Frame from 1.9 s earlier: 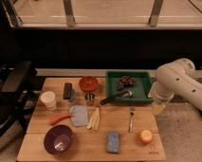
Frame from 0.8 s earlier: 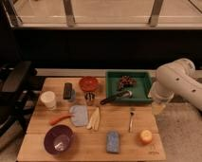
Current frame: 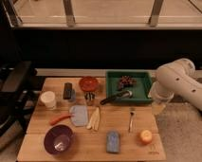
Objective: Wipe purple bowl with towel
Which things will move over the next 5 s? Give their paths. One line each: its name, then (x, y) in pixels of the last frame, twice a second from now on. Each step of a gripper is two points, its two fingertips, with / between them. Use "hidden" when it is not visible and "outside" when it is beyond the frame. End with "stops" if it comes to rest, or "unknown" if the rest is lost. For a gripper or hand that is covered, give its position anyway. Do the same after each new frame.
robot's right gripper: (155, 115)/(151, 96) (155, 114)/(150, 96) (145, 110)/(137, 92) (127, 114)/(114, 98) (124, 114)/(111, 97) (104, 113)/(91, 98) (95, 114)/(82, 100) (94, 114)/(82, 100) (92, 116)/(81, 103) (88, 120)/(78, 107) (86, 118)/(80, 110)

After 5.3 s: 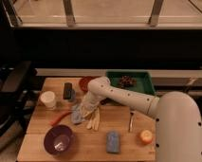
light blue towel: (79, 114) (83, 117) (70, 124) (64, 128) (63, 131) (59, 140) (61, 141) (60, 136) (56, 138) (58, 140) (65, 139)
robot's right gripper: (84, 115)/(82, 113) (86, 113)/(86, 112) (80, 116)/(79, 114) (71, 124)/(70, 122) (70, 125)/(69, 124) (68, 134)/(67, 133) (68, 136)/(67, 135) (69, 131)/(68, 130) (57, 129)/(56, 128) (60, 138)/(59, 137) (74, 136)/(73, 135)

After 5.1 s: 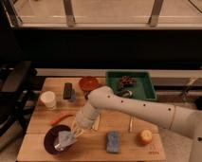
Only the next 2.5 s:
light blue towel: (67, 139) (57, 138) (56, 142) (60, 138) (63, 135) (58, 138)
robot's right gripper: (75, 134)/(74, 133) (64, 131)/(63, 130) (61, 136)/(60, 135) (74, 138)/(73, 137) (67, 125)/(66, 124) (61, 132)/(60, 131)

